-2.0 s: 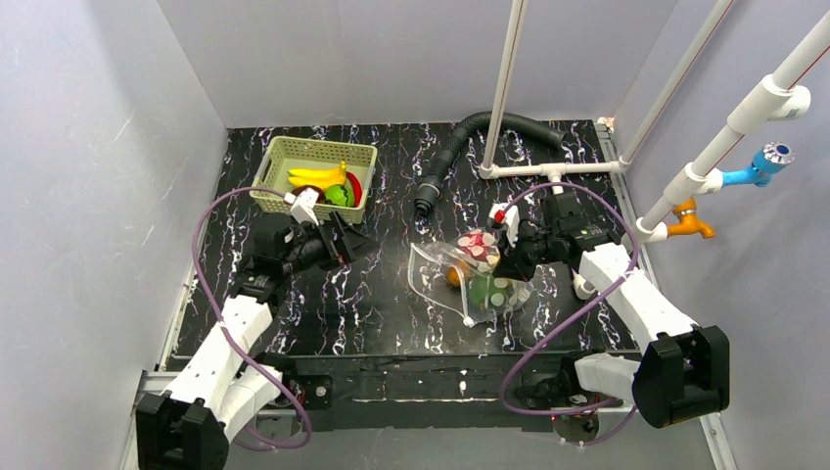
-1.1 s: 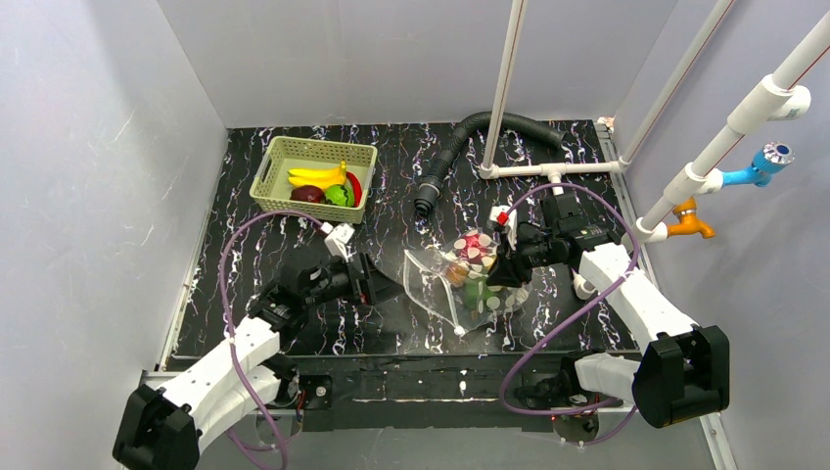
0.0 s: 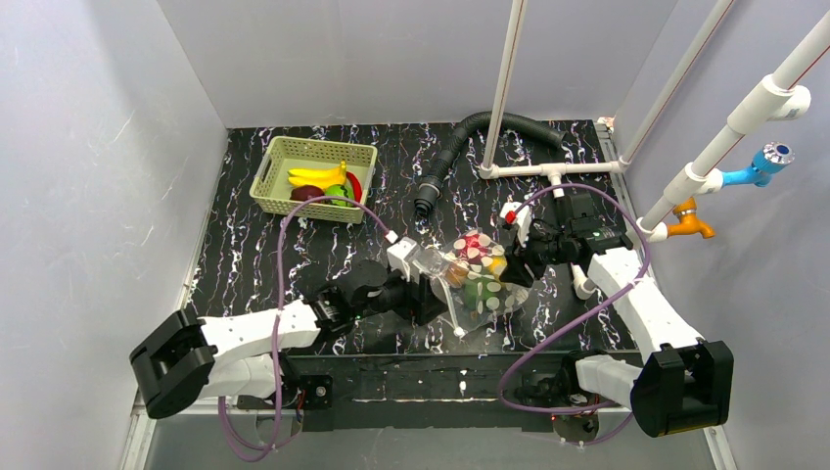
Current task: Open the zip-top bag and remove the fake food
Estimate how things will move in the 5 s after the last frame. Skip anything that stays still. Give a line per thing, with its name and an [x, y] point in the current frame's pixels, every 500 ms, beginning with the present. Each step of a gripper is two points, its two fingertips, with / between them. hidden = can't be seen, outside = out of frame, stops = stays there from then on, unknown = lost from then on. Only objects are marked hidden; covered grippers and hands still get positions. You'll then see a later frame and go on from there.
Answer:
clear polka-dot zip-top bag: [472, 279] [477, 279] [482, 279] [484, 279] [486, 279] [486, 278] [489, 278] [487, 278] [481, 277] [476, 277] [473, 277]
brown-orange fake fruit: [458, 273] [460, 271] [462, 270] hidden hidden hidden hidden hidden hidden [433, 273] [423, 271]
yellow fake fruit: [494, 266] [498, 271] [502, 275] [505, 275] [508, 275] [507, 277] [505, 279] stops
robot's left gripper: [428, 293]/[447, 305] [437, 289]/[455, 306] [439, 277]/[460, 292] [439, 269]/[463, 282] [444, 263]/[465, 272] [453, 261]/[472, 269] [456, 264]/[469, 269] [443, 268]/[456, 274] [429, 269]/[440, 268] [436, 272]/[445, 271] [422, 268]/[433, 268]
robot's right gripper: [500, 277]/[507, 261] [504, 276]/[511, 260] [496, 265]/[507, 251] [479, 265]/[504, 250] [483, 262]/[499, 252] [483, 265]/[492, 259] [482, 270]/[490, 263] [481, 270]/[490, 263] [482, 269]/[491, 261] [483, 264]/[499, 250] [494, 260]/[513, 242]

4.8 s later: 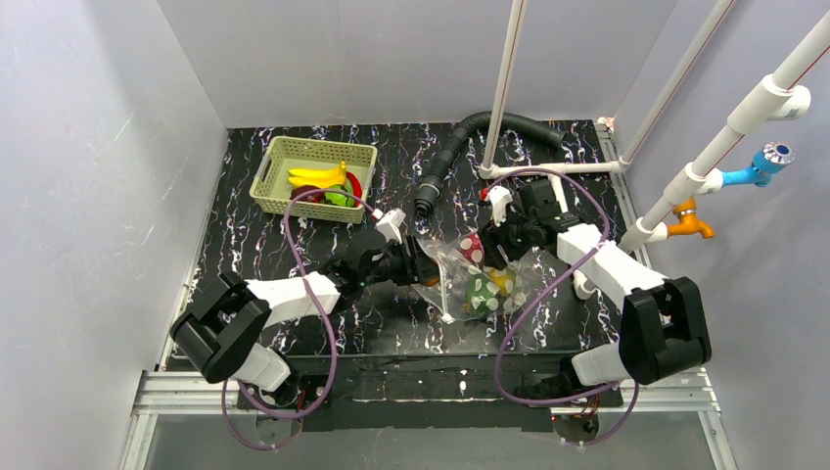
brown-orange fake fruit: [429, 274] [415, 268] [398, 256] [378, 238] [358, 219] hidden hidden hidden hidden [311, 173] [311, 173]
robot's left gripper: [433, 272]/[443, 270] [415, 268]/[427, 268] [392, 261]/[404, 261] [375, 242]/[387, 241] [352, 214]/[366, 210] [331, 190]/[345, 185] [313, 186]/[327, 180] [302, 191]/[335, 178] [320, 194]/[351, 181] [362, 248]/[383, 241] [386, 277]/[403, 275]
robot's right gripper: [485, 262]/[503, 246] [497, 258]/[516, 240] [499, 255]/[518, 235] [499, 256]/[518, 236] [498, 256]/[518, 236] [498, 257]/[517, 236] [498, 258]/[517, 237] [499, 259]/[517, 238] [497, 261]/[515, 239] [494, 266]/[510, 241] [492, 273]/[505, 247]

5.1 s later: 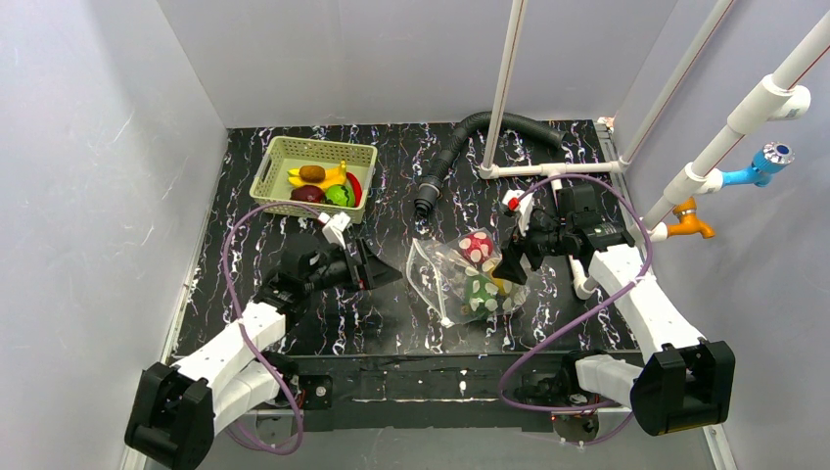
green fake bell pepper: [481, 295] [481, 295] [481, 295] [481, 295] [481, 295] [481, 295] [479, 296] [475, 297] [471, 296] [466, 295] [463, 295]
robot's left gripper: [384, 276]/[401, 273] [403, 284]/[414, 284] [414, 283]/[429, 287] [423, 274]/[438, 291] [432, 277]/[443, 292] [441, 287]/[452, 298] [446, 293]/[460, 296] [460, 301]/[477, 292] [464, 308]/[485, 296] stops
robot's right gripper: [492, 272]/[506, 246] [493, 276]/[505, 249] [494, 294]/[500, 262] [498, 315]/[497, 279] [498, 309]/[499, 273] [499, 301]/[501, 274] [497, 301]/[497, 285] [494, 298]/[494, 298] [492, 302]/[492, 302] [488, 300]/[488, 300] [489, 281]/[489, 281]

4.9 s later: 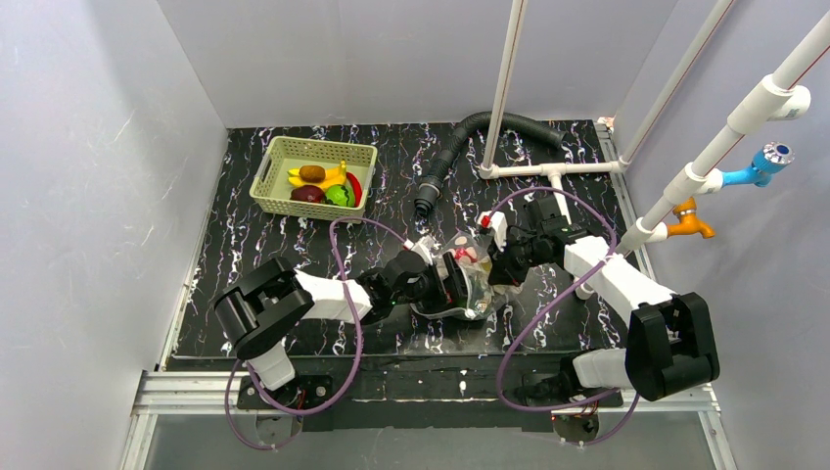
clear polka-dot zip-top bag: [469, 280] [467, 282] [466, 282] [462, 282] [459, 282] [457, 282] stops
green fake bell pepper: [463, 295] [462, 296] [461, 295] [457, 291] [450, 290] [445, 292] [443, 296] [434, 294] [422, 290] [412, 286] [402, 283]
robot's left gripper: [460, 307]/[483, 294] [460, 311]/[486, 299] [464, 307]/[476, 300] [444, 295]/[458, 290] [431, 299]/[446, 296] [428, 298]/[450, 297] [436, 302]/[456, 302] [425, 298]/[447, 299] [409, 294]/[429, 292] [399, 290]/[417, 287] [388, 287]/[406, 283]

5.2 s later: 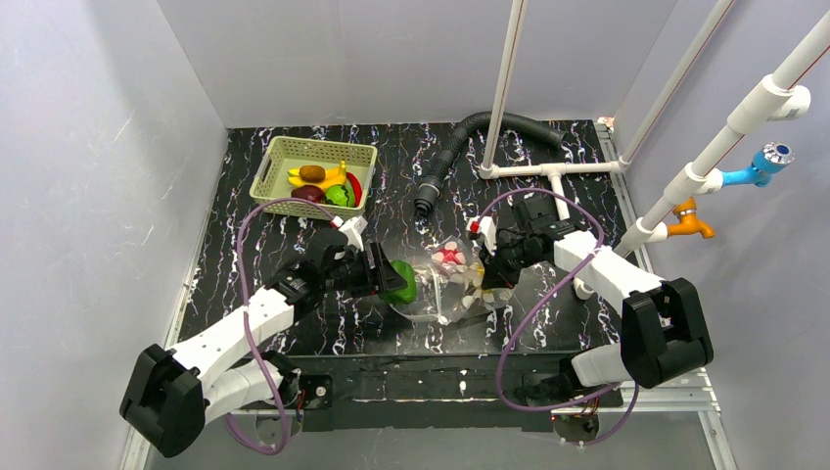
green fake bell pepper: [398, 282] [387, 282] [357, 232] [316, 192] [287, 184] [281, 183] stops
robot's left gripper: [387, 287]/[405, 283] [376, 287]/[394, 283] [347, 237]/[364, 227] [297, 193]/[312, 178] [272, 182]/[288, 164] [263, 184]/[289, 161] [261, 204]/[287, 180] [309, 243]/[331, 226] [345, 283]/[369, 271] [366, 306]/[391, 299] [392, 309]/[419, 310]
robot's right gripper: [482, 286]/[482, 286] [482, 286]/[482, 286] [482, 286]/[482, 286] [482, 286]/[482, 286] [482, 286]/[482, 286] [482, 286]/[482, 286] [482, 289]/[483, 287] [481, 289]/[483, 282] [483, 284]/[485, 275] stops

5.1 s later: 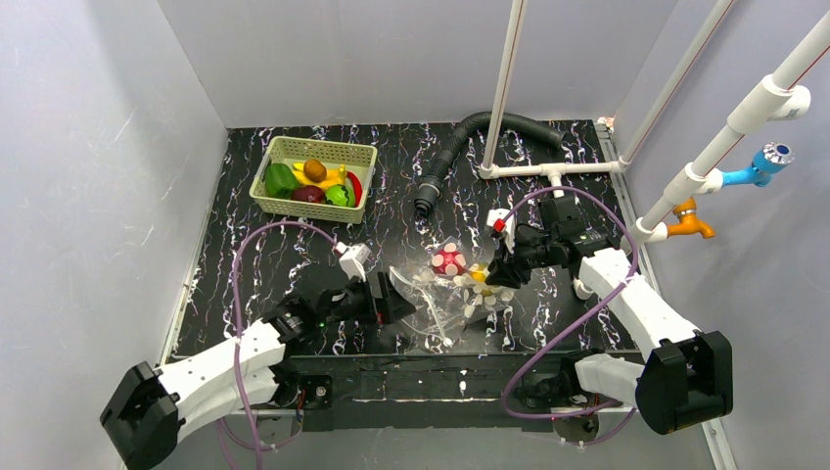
red fake fruit: [449, 262] [449, 262] [451, 261] [451, 261] [451, 261] [451, 262] [451, 264] [448, 268] [440, 275] stops
yellow fake fruit: [481, 275] [481, 275] [482, 275] [482, 275] [483, 276] [484, 276] [482, 278] [476, 281] [465, 290] [459, 299] [454, 299]
robot's left gripper: [389, 307]/[415, 307] [404, 310]/[431, 314] [401, 307]/[426, 310] [404, 313]/[418, 313] [411, 309]/[424, 309] [413, 304]/[429, 309] [406, 303]/[430, 319] [421, 309]/[438, 325] [429, 302]/[445, 319] [435, 301]/[452, 318] [441, 300]/[457, 316]
robot's right gripper: [485, 281]/[488, 270] [485, 280]/[488, 269] [486, 280]/[488, 269] [487, 278]/[489, 267] [491, 275]/[494, 263] [491, 282]/[498, 247] [499, 286]/[498, 249] [502, 287]/[496, 262] [490, 293]/[488, 288] [476, 309]/[476, 309] [473, 305]/[473, 302]

